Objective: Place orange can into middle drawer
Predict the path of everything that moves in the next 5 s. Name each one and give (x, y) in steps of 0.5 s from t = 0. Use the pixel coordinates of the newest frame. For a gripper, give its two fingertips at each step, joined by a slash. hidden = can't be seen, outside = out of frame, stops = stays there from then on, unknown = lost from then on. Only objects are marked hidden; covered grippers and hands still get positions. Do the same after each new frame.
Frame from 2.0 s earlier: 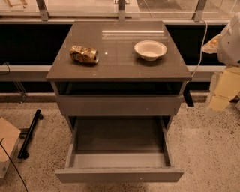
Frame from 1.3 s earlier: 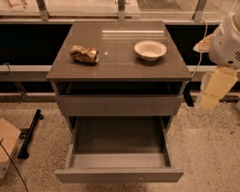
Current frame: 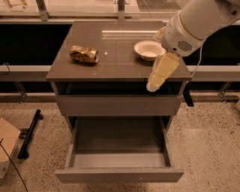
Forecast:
robot gripper: (151, 89)/(155, 37) (146, 86)/(150, 35) (130, 76)/(138, 29) (111, 71)/(118, 29) (103, 71)/(110, 33) (95, 72)/(104, 36) (87, 69)/(98, 39) (80, 66)/(90, 43) (76, 61)/(83, 47) (79, 61)/(84, 47) (83, 65)/(87, 50)

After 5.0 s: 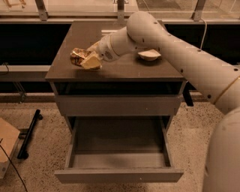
orange can: (86, 59) (91, 77) (97, 100) (102, 119) (105, 128) (106, 133) (105, 135) (108, 139) (114, 144) (121, 149) (126, 151)
robot gripper: (83, 65)/(87, 50) (88, 84)/(92, 66) (95, 109)/(99, 89) (98, 126)/(103, 108) (101, 134)/(107, 118) (103, 139)/(108, 125) (102, 141)/(108, 127) (105, 144)/(110, 131) (111, 149)/(117, 137) (118, 153)/(124, 142) (123, 154)/(129, 144)

